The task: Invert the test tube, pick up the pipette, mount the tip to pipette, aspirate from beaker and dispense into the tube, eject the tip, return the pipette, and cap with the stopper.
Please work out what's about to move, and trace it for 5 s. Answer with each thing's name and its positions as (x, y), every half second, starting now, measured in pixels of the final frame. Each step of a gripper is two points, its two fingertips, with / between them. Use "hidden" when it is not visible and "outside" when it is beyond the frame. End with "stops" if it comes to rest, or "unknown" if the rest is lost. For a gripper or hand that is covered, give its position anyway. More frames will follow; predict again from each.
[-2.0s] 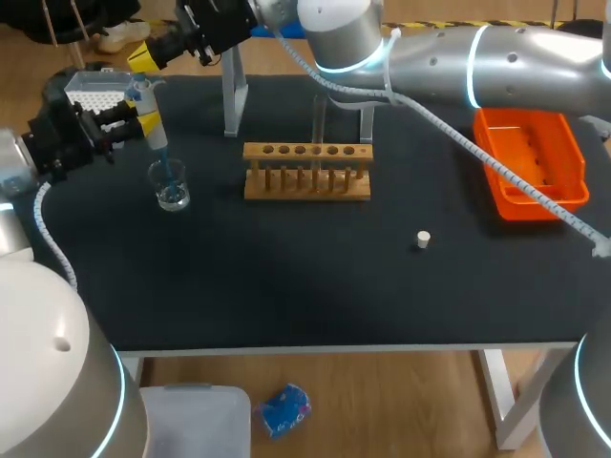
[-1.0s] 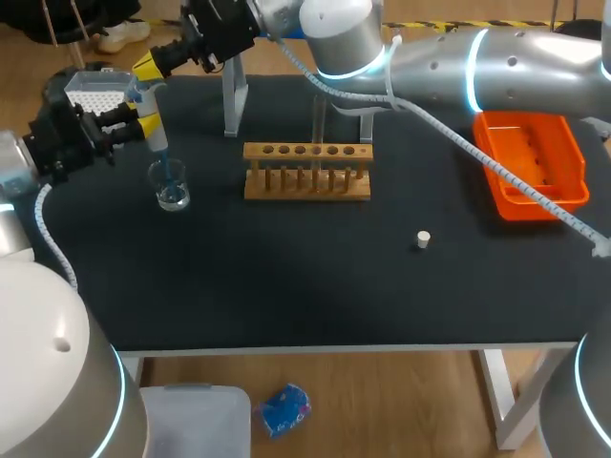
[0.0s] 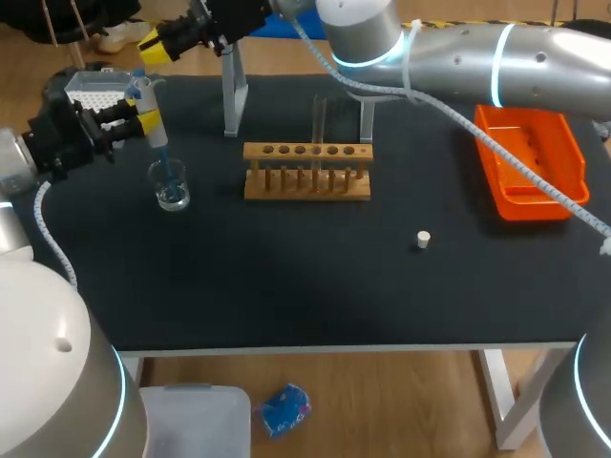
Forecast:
white and blue pipette: (155, 128) (155, 128) (155, 128) (155, 128) (155, 128) (155, 128) (155, 128) (152, 124) (148, 120) (148, 114) (149, 97)
robot's left gripper: (152, 103)/(157, 111) (152, 103)/(157, 111) (152, 103)/(157, 111) (152, 103)/(157, 111) (152, 103)/(157, 111) (152, 103)/(157, 111) (152, 103)/(157, 111) (152, 103)/(157, 111) (144, 96)/(149, 104) (146, 88)/(152, 96) (148, 79)/(154, 88)
robot's right gripper: (140, 60)/(138, 55) (203, 80)/(191, 50) (275, 94)/(260, 62) (323, 101)/(310, 68) (350, 114)/(341, 81) (352, 116)/(344, 86) (342, 123)/(333, 94) stops

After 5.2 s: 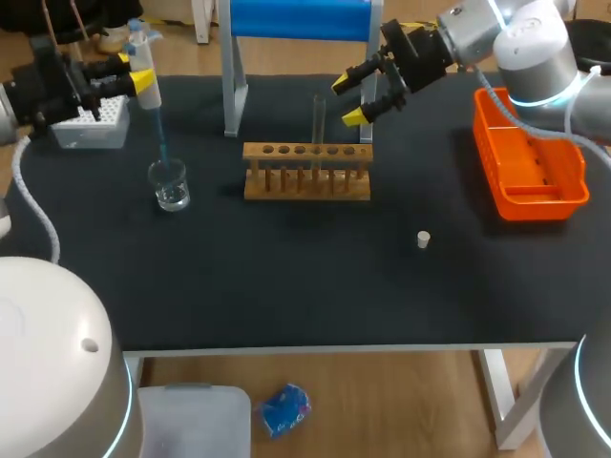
white and blue pipette: (149, 88) (172, 22) (235, 8) (296, 8) (313, 8) (320, 8) (320, 8) (320, 9) (319, 11) (318, 14) (317, 16)
robot's left gripper: (147, 60)/(153, 69) outside outside outside outside outside outside outside outside outside outside

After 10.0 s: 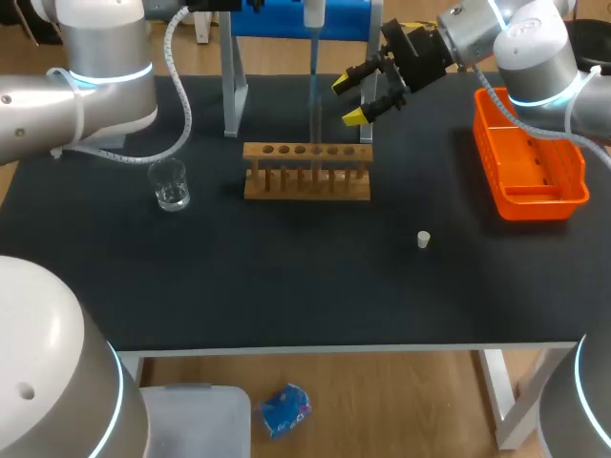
white and blue pipette: (314, 18) (318, 24) (318, 23) (317, 22) (317, 26) (318, 32) (319, 39) (319, 44) stops
robot's left gripper: outside outside outside outside outside outside/(329, 2) (326, 1)/(328, 10) (327, 8)/(329, 16) stops
robot's right gripper: (341, 122)/(331, 94) (341, 122)/(331, 94) (341, 122)/(331, 94) (341, 122)/(331, 94) (341, 122)/(331, 94) (341, 122)/(331, 94) (341, 122)/(331, 94) (341, 122)/(331, 94) (341, 122)/(331, 94) (341, 122)/(331, 94) (361, 79)/(348, 49)

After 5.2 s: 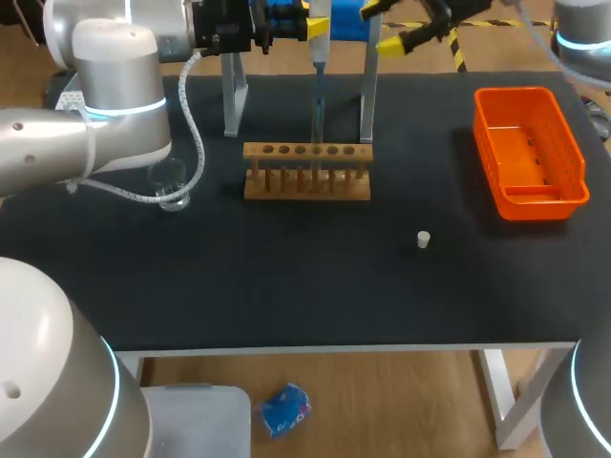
robot's right gripper: (373, 49)/(358, 18) outside outside outside outside outside outside outside outside outside outside

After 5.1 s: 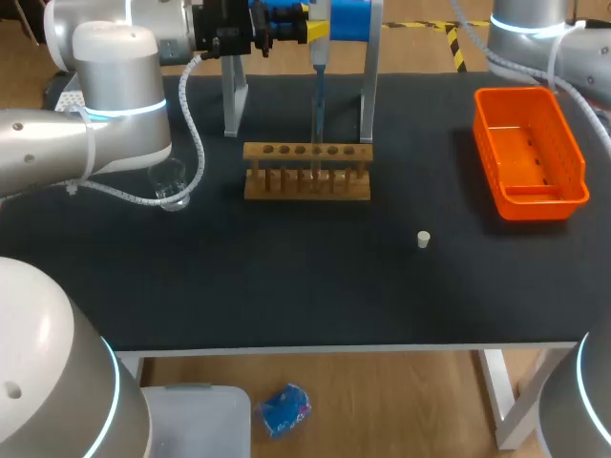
robot's right gripper: outside outside outside (403, 2)/outside (397, 84)/(380, 59) (391, 91)/(375, 65) (376, 102)/(365, 68) (371, 123)/(365, 87) (362, 134)/(356, 99) stops

